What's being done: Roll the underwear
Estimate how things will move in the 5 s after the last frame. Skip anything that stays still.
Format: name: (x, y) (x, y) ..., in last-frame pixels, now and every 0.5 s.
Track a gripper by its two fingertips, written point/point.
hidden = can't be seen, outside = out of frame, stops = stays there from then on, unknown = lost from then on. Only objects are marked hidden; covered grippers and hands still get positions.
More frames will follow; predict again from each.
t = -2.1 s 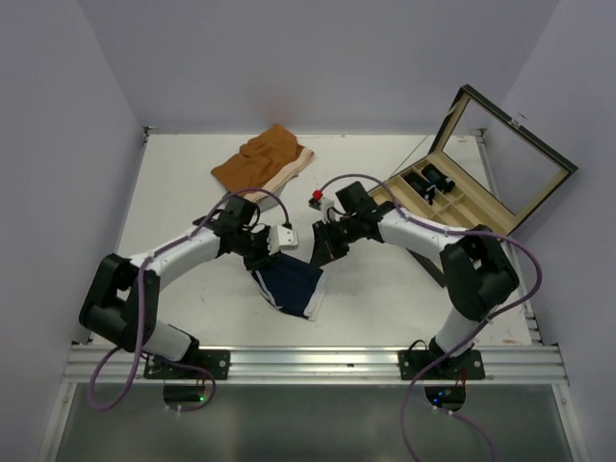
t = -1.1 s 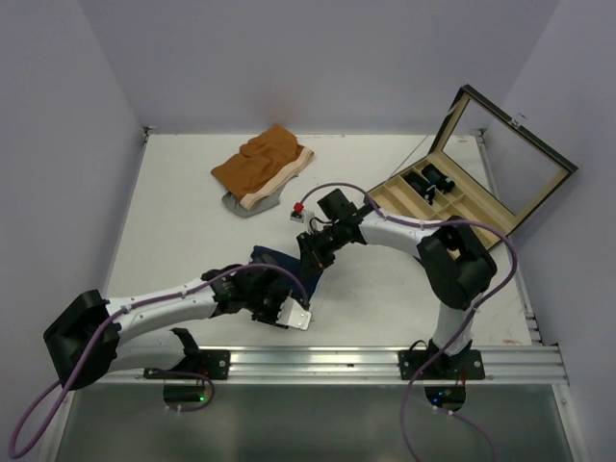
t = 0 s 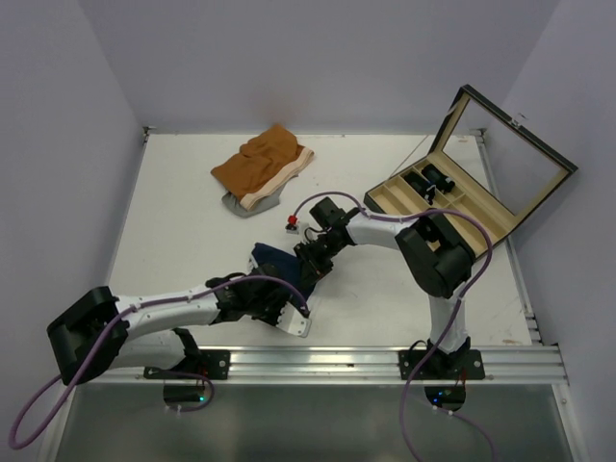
navy underwear with white trim: (285, 279) (287, 285) (288, 285) (289, 287) (289, 289) (289, 289) (289, 290) (288, 292) stops
robot's left gripper: (283, 304)/(281, 310) (280, 317)/(280, 317) (280, 319)/(280, 319) (290, 306)/(290, 306) (296, 291)/(296, 291) (302, 282)/(302, 282) (298, 288)/(298, 288) (308, 267)/(297, 294) (314, 255)/(303, 287) (255, 208)/(269, 244) (280, 269)/(283, 274)
robot's right gripper: (300, 290)/(302, 289) (297, 256)/(300, 254) (300, 272)/(305, 268) (301, 280)/(303, 278) (301, 284)/(303, 283) (301, 285)/(303, 284) (301, 286)/(303, 284) (312, 262)/(317, 258) (316, 249)/(318, 248) (316, 278)/(316, 278) (309, 314)/(310, 314)

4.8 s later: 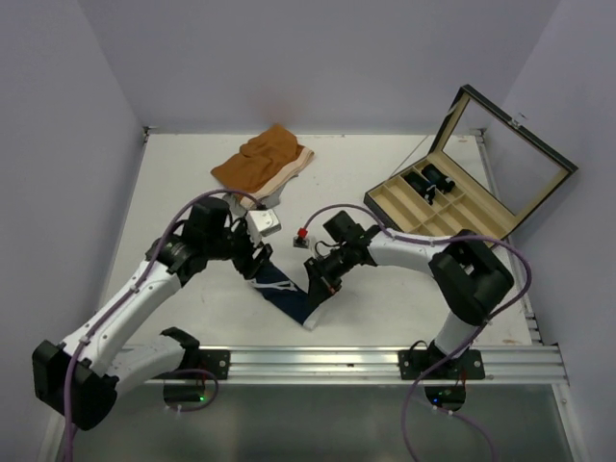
navy underwear with white trim: (286, 294) (286, 294) (291, 285) (293, 266) (293, 266) (293, 265) (294, 264) (298, 253) (303, 240) (308, 227) (308, 226)
robot's left gripper: (264, 246)/(274, 265) (284, 283)/(286, 285) (294, 266)/(296, 267) (265, 180)/(285, 209) (260, 230)/(271, 250) (289, 259)/(291, 263) (293, 254)/(296, 254) (302, 240)/(306, 241) (292, 208)/(298, 216) (284, 224)/(290, 231) (285, 217)/(293, 225)
robot's right gripper: (307, 308)/(307, 308) (309, 317)/(309, 317) (305, 311)/(306, 311) (313, 227)/(329, 201) (321, 245)/(327, 232) (306, 263)/(307, 262) (297, 283)/(297, 283) (285, 277)/(286, 277) (287, 252)/(290, 250) (311, 244)/(314, 244) (320, 226)/(323, 226)

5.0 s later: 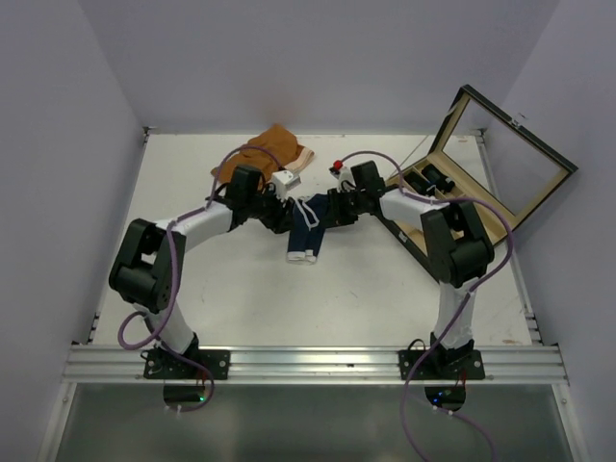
navy underwear with white trim: (308, 226) (300, 234) (298, 243) (296, 252) (294, 260) (296, 262) (299, 265) (301, 266) stops
robot's left gripper: (287, 217)/(296, 226) (283, 244)/(291, 252) (275, 241)/(284, 253) (282, 250)/(290, 258) (290, 252)/(296, 259) (298, 259)/(298, 259) (304, 262)/(306, 264) (304, 263)/(305, 264) (309, 262)/(309, 262) (312, 267)/(317, 274) (312, 265)/(320, 278)
robot's right gripper: (320, 227)/(324, 226) (307, 238)/(312, 237) (309, 252)/(315, 250) (305, 239)/(307, 239) (302, 240)/(303, 240) (302, 241)/(303, 242) (300, 243)/(302, 243) (300, 243)/(302, 243) (300, 243)/(301, 243) (300, 244)/(301, 244) (301, 233)/(302, 233)

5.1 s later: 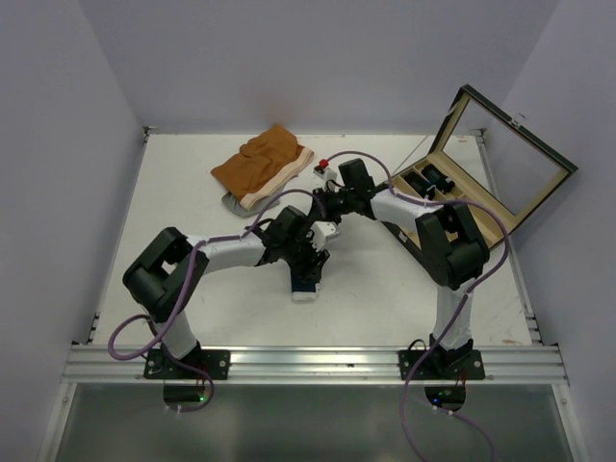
robot's left gripper: (312, 265)/(320, 278) (310, 268)/(317, 281) (311, 269)/(317, 283) (310, 251)/(318, 270) (296, 263)/(300, 267) (301, 276)/(304, 276) (300, 262)/(302, 267) (299, 284)/(302, 285) (293, 266)/(296, 273) (289, 272)/(289, 286) (296, 288)/(293, 302)
robot's right gripper: (302, 230)/(303, 230) (287, 224)/(287, 225) (289, 248)/(289, 248) (294, 259)/(294, 259) (292, 257)/(292, 257) (288, 251)/(288, 251) (283, 243)/(283, 243) (281, 232)/(281, 232) (283, 243)/(284, 244) (285, 240)/(289, 241) (288, 272)/(290, 273)

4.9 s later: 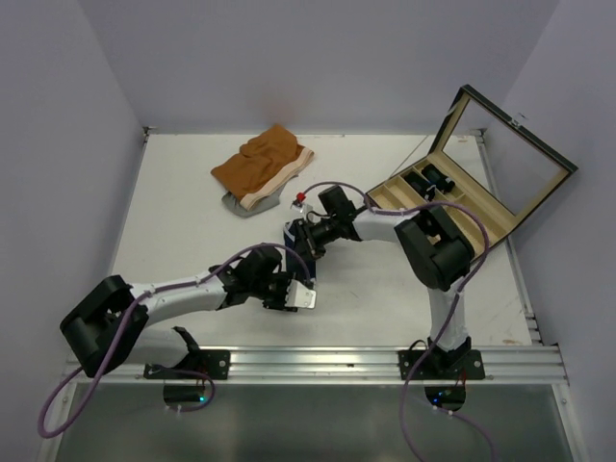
navy underwear with white trim: (300, 258) (299, 257) (301, 260) (302, 261) (302, 261) (300, 261) (294, 262) (288, 263) (286, 260) stops
robot's left gripper: (296, 288)/(294, 303) (300, 283)/(298, 294) (301, 294)/(301, 294) (304, 293)/(304, 293) (305, 290)/(305, 290) (304, 291)/(304, 291) (301, 292)/(302, 292) (284, 266)/(286, 269) (250, 247)/(255, 256) (274, 282)/(272, 292) (284, 282)/(282, 291)
robot's right gripper: (287, 267)/(290, 267) (290, 279)/(291, 279) (294, 250)/(306, 251) (337, 247)/(341, 240) (329, 288)/(329, 274) (307, 292)/(306, 276) (305, 297)/(303, 287) (293, 292)/(293, 292) (288, 285)/(288, 284) stops

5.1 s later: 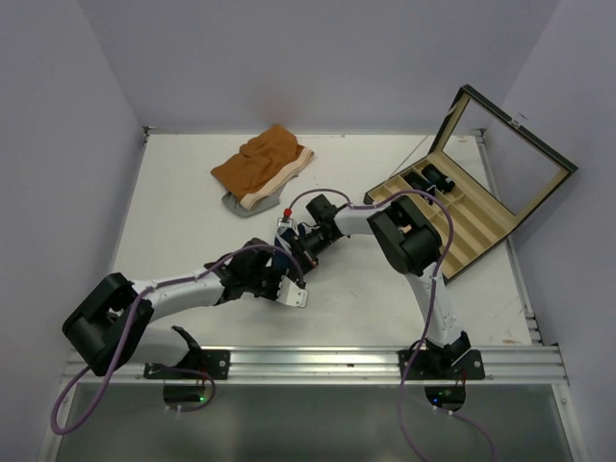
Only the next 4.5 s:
navy underwear with white trim: (289, 258) (287, 260) (284, 264) (283, 265) (281, 265) (278, 266) (274, 267) stops
robot's left gripper: (285, 282)/(284, 286) (283, 286)/(283, 286) (289, 295)/(289, 295) (291, 289)/(291, 289) (289, 293)/(289, 293) (287, 293)/(287, 293) (266, 261)/(269, 262) (235, 243)/(239, 253) (264, 279)/(262, 292) (268, 286)/(265, 297)
robot's right gripper: (288, 283)/(289, 282) (290, 269)/(294, 263) (327, 219)/(332, 210) (321, 268)/(321, 255) (294, 294)/(291, 280) (293, 296)/(290, 288) (285, 292)/(284, 291) (278, 287)/(278, 287) stops

